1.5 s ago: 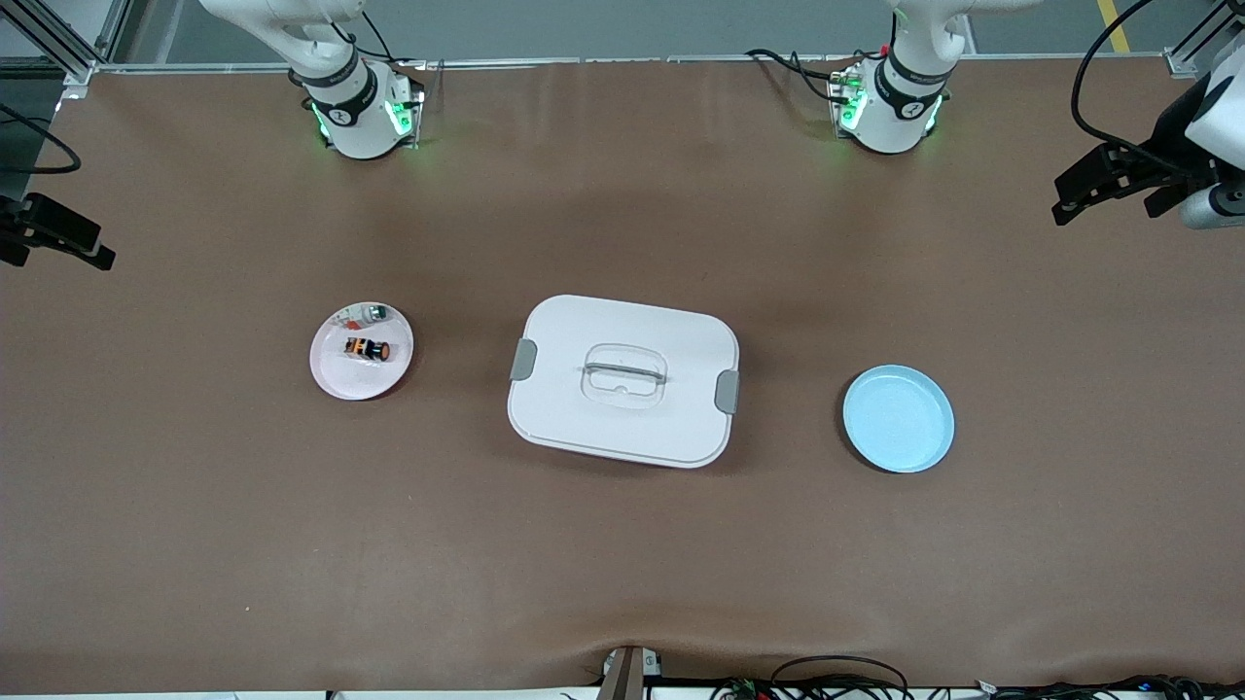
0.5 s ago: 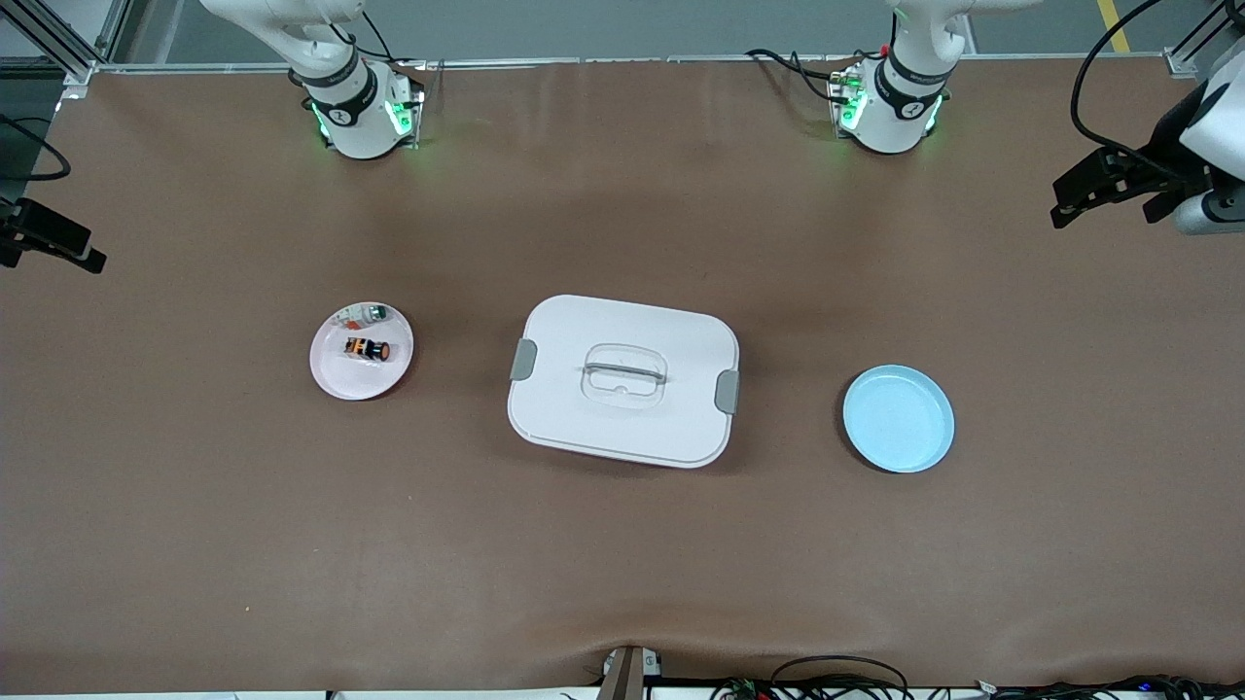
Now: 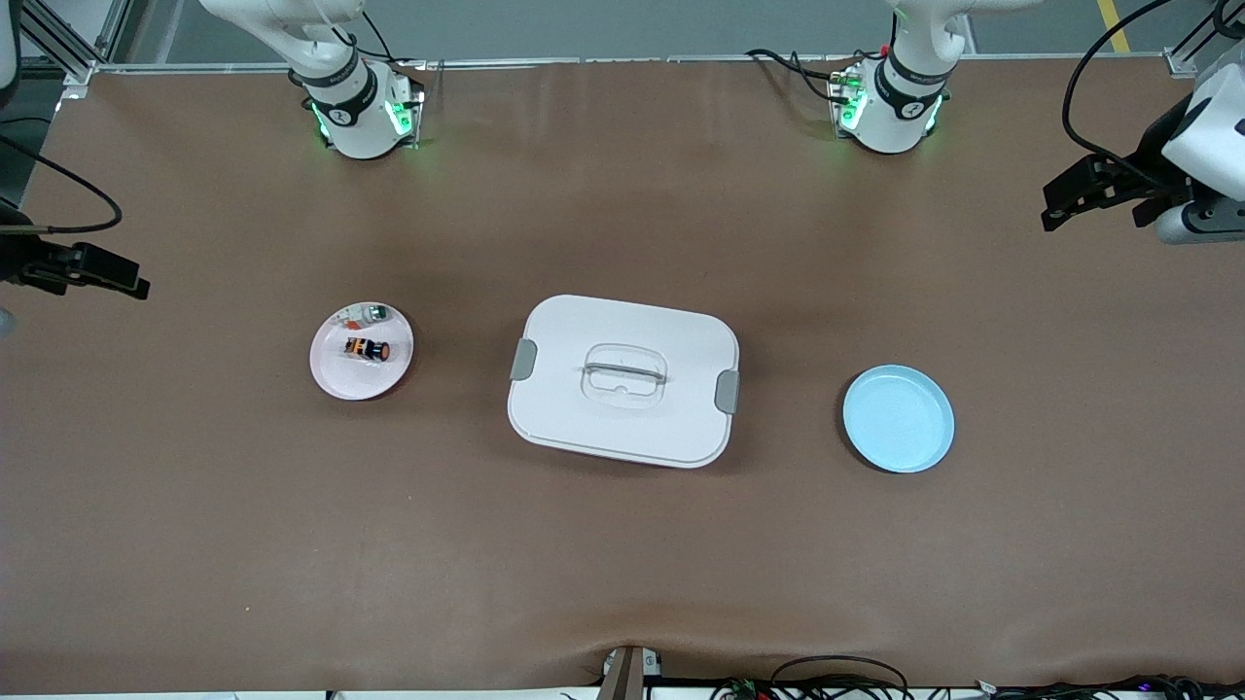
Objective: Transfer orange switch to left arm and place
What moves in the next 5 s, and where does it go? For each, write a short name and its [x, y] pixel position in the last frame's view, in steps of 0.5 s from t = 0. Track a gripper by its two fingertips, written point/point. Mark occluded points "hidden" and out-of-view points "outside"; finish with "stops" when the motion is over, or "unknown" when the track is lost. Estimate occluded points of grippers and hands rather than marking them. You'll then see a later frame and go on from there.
robot's left gripper: [1048, 224]/[1131, 221] [1038, 226]/[1121, 222] [1028, 239]/[1109, 236] [1017, 259]/[1095, 256] [1007, 273]/[1083, 270] [1006, 273]/[1081, 271] [1005, 273]/[1080, 271] [1005, 274]/[1080, 272] [1004, 275]/[1080, 272] [1004, 276]/[1079, 274] [989, 282]/[1062, 281]
robot's right gripper: [69, 287]/[144, 291] [99, 296]/[171, 299] [197, 347]/[256, 349] [267, 355]/[317, 363] [312, 362]/[357, 374] [330, 362]/[376, 373] [328, 360]/[377, 366] [334, 352]/[381, 358] [338, 349]/[385, 354] stops

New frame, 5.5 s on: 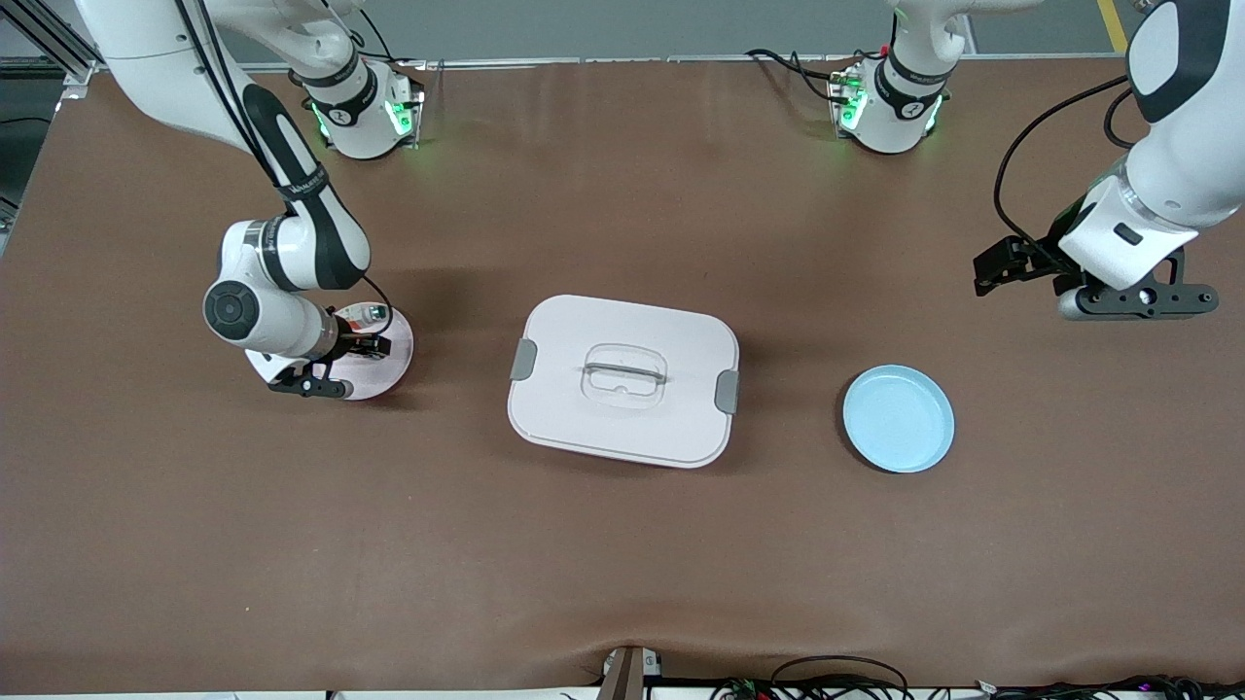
orange and black switch: [366, 350] [366, 340] [405, 324] [482, 314] [565, 322] [633, 319] [691, 317] [717, 317] [728, 318] [735, 320] [746, 324]
robot's left gripper: [980, 289]/[1052, 289] [958, 289]/[1027, 289] [927, 288]/[993, 287] [890, 282]/[948, 290] [813, 261]/[869, 283] [750, 278]/[807, 304] [728, 282]/[781, 306] [721, 296]/[774, 313] [711, 302]/[759, 317] [716, 308]/[739, 315] [722, 312]/[745, 319]
robot's right gripper: [345, 347]/[381, 350] [344, 334]/[379, 342] [385, 306]/[419, 329] [472, 292]/[495, 331] [565, 304]/[580, 350] [649, 302]/[658, 353] [700, 289]/[704, 343] [724, 288]/[726, 344] [738, 284]/[739, 340] stops

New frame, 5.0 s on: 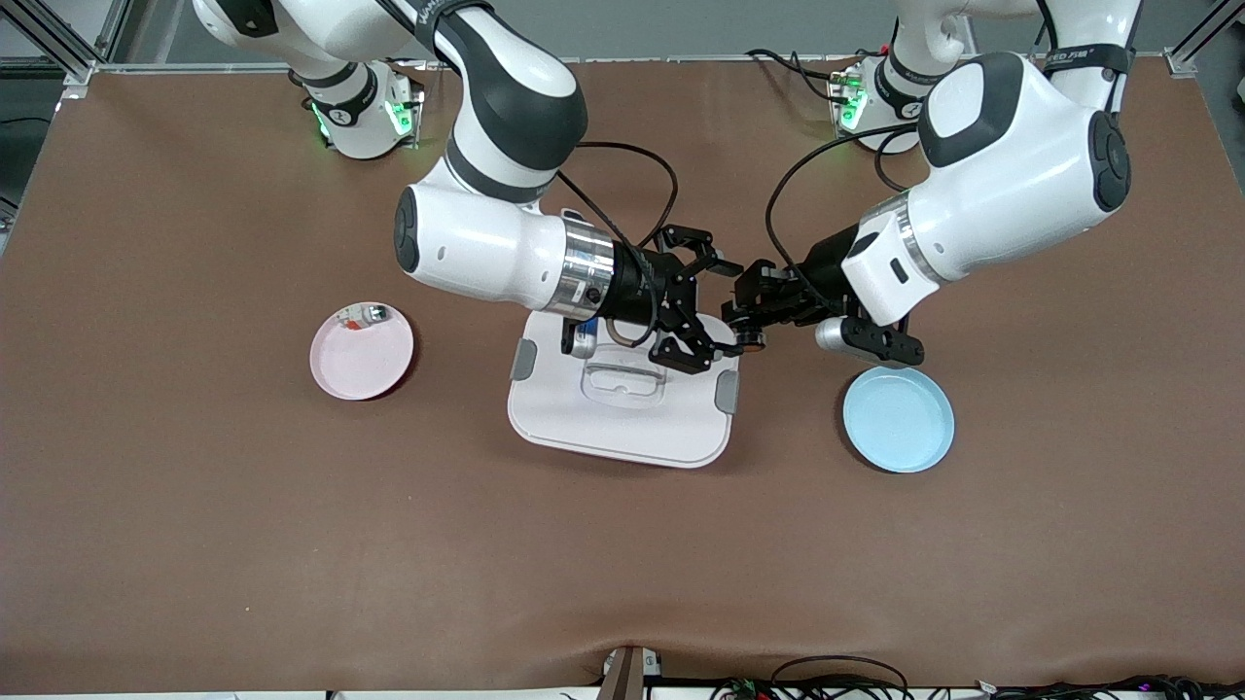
orange and black switch: [747, 325] [786, 346] [861, 373] [922, 388] [934, 393] [938, 395] [917, 410] [905, 416] stops
robot's left gripper: [723, 313]/[747, 320] [762, 333]/[788, 342] [848, 361]/[873, 374] [919, 375]/[939, 395] [944, 378]/[956, 402] [940, 384]/[947, 408] [917, 402]/[920, 424] [909, 410]/[909, 431] [905, 408]/[904, 429] [904, 396]/[910, 442] [918, 393]/[940, 445]
robot's right gripper: [741, 277]/[741, 348] [739, 276]/[739, 351] [609, 298]/[628, 367] [457, 295]/[498, 346] [286, 293]/[344, 320] [165, 297]/[233, 304] [85, 287]/[159, 289] [84, 284]/[159, 286] [69, 294]/[143, 295] [28, 285]/[107, 286] [20, 284]/[102, 284]

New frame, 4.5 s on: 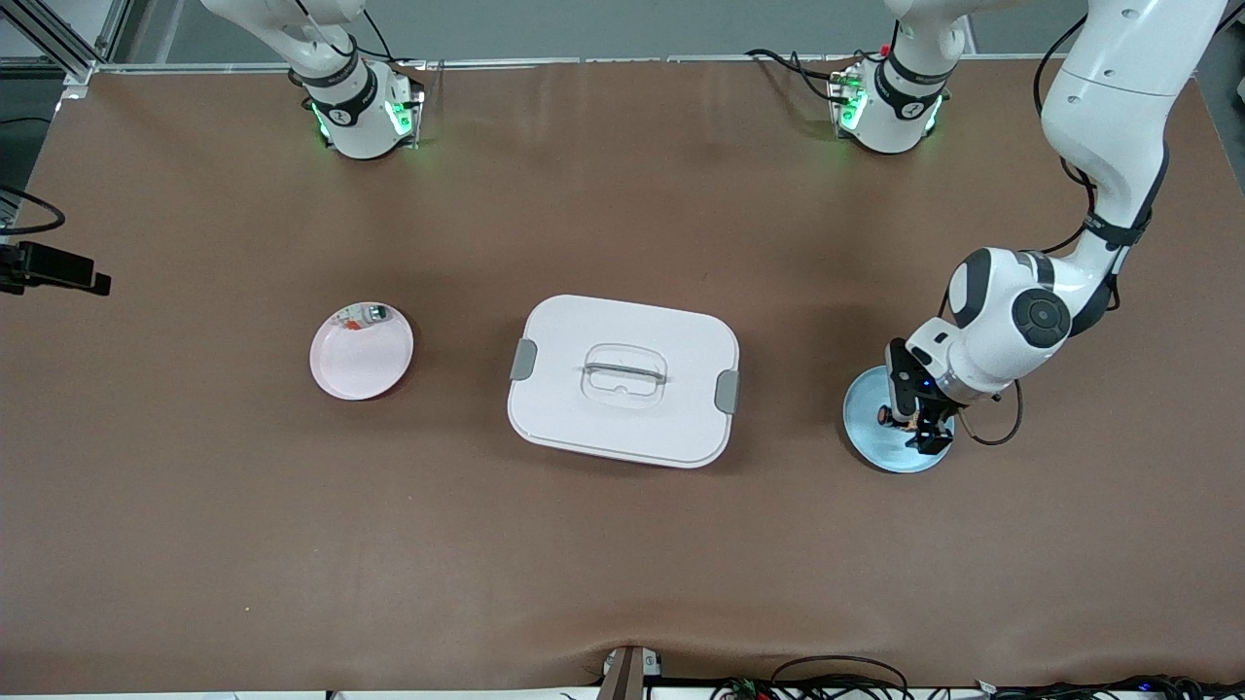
robot's left gripper: [904, 396]/[911, 443] [919, 392]/[942, 444] [947, 373]/[994, 421] [963, 354]/[1028, 392] [984, 341]/[1059, 366] [983, 326]/[1060, 335] [1010, 322]/[1088, 327] [1047, 297]/[1130, 299] [1063, 279]/[1148, 273] [1079, 249]/[1167, 242] [1065, 232]/[1151, 226]
robot's right gripper: [27, 286]/[106, 286] [21, 284]/[103, 283] [33, 266]/[112, 265] [34, 265]/[114, 264] [31, 257]/[111, 256] [31, 255]/[111, 255] [29, 259]/[110, 258] [26, 262]/[107, 261] [30, 253]/[110, 252] stops

